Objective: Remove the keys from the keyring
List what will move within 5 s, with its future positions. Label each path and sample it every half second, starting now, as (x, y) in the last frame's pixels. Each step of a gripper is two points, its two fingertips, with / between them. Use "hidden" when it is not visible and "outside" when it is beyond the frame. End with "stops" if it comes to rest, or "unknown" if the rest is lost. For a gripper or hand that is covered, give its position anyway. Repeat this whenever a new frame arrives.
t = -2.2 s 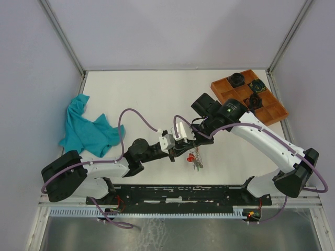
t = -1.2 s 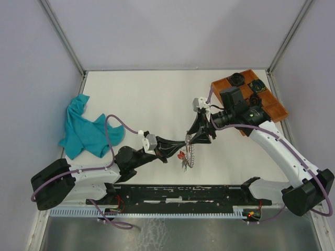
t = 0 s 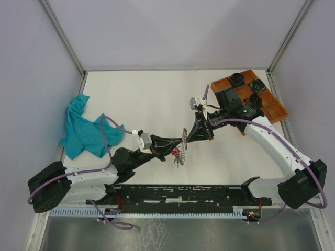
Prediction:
metal keyring with keys and red tags: (182, 148) (182, 149) (182, 149) (182, 149) (186, 150) (187, 154) (188, 154) (188, 154) (189, 155) (188, 154) (181, 150)
robot's left gripper: (182, 139)/(182, 139) (181, 138)/(181, 138) (181, 138)/(181, 138) (181, 138)/(181, 138) (177, 138)/(180, 145) (183, 144)/(185, 149) (186, 142)/(187, 145) (187, 143)/(188, 145) (188, 146)/(189, 147) (188, 146)/(188, 146) (182, 145)/(182, 145)
robot's right gripper: (187, 140)/(187, 140) (185, 142)/(185, 139) (182, 141)/(182, 140) (184, 141)/(184, 141) (188, 143)/(188, 143) (191, 145)/(191, 145) (191, 145)/(191, 145) (191, 146)/(191, 146) (190, 146)/(190, 146) (190, 147)/(190, 146) (191, 146)/(189, 138)

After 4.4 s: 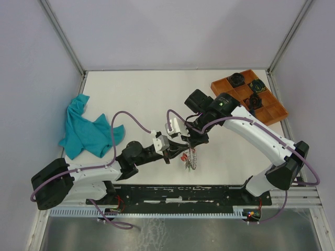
metal keyring with keys and red tags: (191, 155) (181, 151) stops
robot's left gripper: (189, 147)/(189, 147) (182, 145)/(182, 145) (181, 144)/(181, 144) (180, 142)/(180, 142) (179, 141)/(179, 141) (179, 141)/(179, 141) (179, 140)/(179, 140) (178, 140)/(178, 140) (179, 141)/(179, 141) stops
robot's right gripper: (191, 147)/(191, 147) (192, 144)/(190, 137) (186, 144)/(185, 138) (184, 141)/(184, 138) (184, 142)/(183, 139) (183, 141)/(183, 141) (182, 142)/(182, 142) (182, 143)/(181, 140) (182, 142)/(182, 141) stops

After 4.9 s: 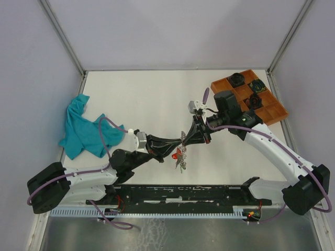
metal keyring with keys and red tags: (182, 151) (183, 145) (184, 153) (184, 156) (190, 158) (187, 158) (187, 157) (186, 157) (185, 155) (184, 150) (181, 142)
robot's left gripper: (181, 140)/(181, 140) (173, 136)/(177, 145) (183, 144)/(184, 147) (186, 148)/(187, 151) (189, 150)/(189, 150) (186, 145)/(187, 150) (187, 147)/(188, 152) (190, 151)/(190, 151) (186, 149)/(186, 149) (181, 144)/(181, 144) (174, 132)/(174, 132)
robot's right gripper: (183, 143)/(183, 143) (186, 140)/(186, 140) (188, 146)/(188, 146) (189, 149)/(189, 149) (190, 151)/(190, 151) (189, 150)/(189, 150) (189, 151)/(189, 151) (190, 151)/(190, 151) (191, 151)/(189, 146) (189, 144)/(188, 137) (184, 133)/(183, 125)

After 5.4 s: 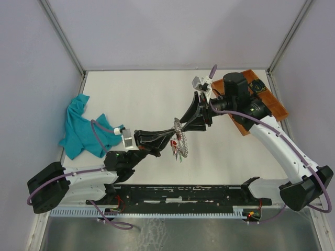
metal keyring with keys and red tags: (179, 139) (179, 143) (180, 147) (187, 152) (186, 154) (186, 155) (185, 156) (186, 156) (188, 157) (189, 159) (190, 162)
robot's left gripper: (175, 130)/(175, 130) (174, 130)/(174, 130) (174, 129)/(175, 132) (174, 136)/(174, 137) (179, 148)/(179, 149) (184, 148)/(185, 150) (183, 145)/(184, 149) (179, 148)/(180, 151) (183, 150)/(185, 156) (183, 147)/(185, 152) (186, 150)/(188, 155)
robot's right gripper: (181, 129)/(180, 121) (176, 132)/(175, 130) (178, 134)/(178, 134) (188, 142)/(188, 142) (189, 145)/(189, 145) (189, 147)/(189, 147) (189, 148)/(189, 148) (189, 149)/(189, 149) (189, 150)/(189, 150) stops

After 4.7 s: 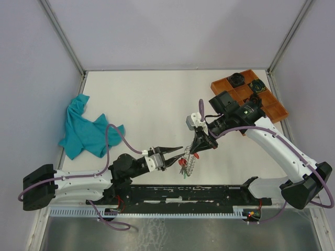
robot's left gripper: (184, 148)/(186, 153) (188, 153)/(188, 154) (188, 153)/(188, 153) (186, 145)/(188, 149) (181, 139)/(185, 146) (179, 149)/(181, 152) (186, 155)/(187, 158) (189, 156)/(190, 161) (185, 150)/(187, 156) (178, 148)/(180, 151) (185, 151)/(186, 155)

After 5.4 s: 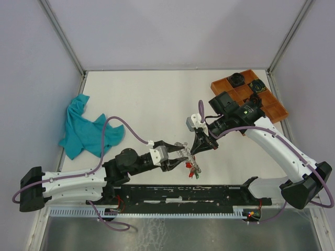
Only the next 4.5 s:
metal keyring with keys and red tags: (189, 159) (189, 160) (188, 159) (191, 152) (191, 148) (192, 149) (194, 147) (197, 145) (190, 146) (182, 144)
robot's left gripper: (185, 148)/(188, 157) (186, 147)/(190, 158) (185, 147)/(188, 153) (179, 127)/(182, 134) (188, 134)/(189, 138) (191, 137)/(192, 139) (192, 138)/(192, 139) (193, 139)/(193, 139) (188, 141)/(188, 141) (183, 137)/(183, 137)
robot's right gripper: (191, 153)/(191, 153) (190, 152)/(190, 152) (190, 151)/(190, 151) (193, 145)/(193, 145) (194, 139)/(194, 139) (193, 139)/(193, 139) (193, 138)/(193, 138) (194, 138)/(194, 138) (194, 138)/(192, 130) (188, 137)/(186, 129)

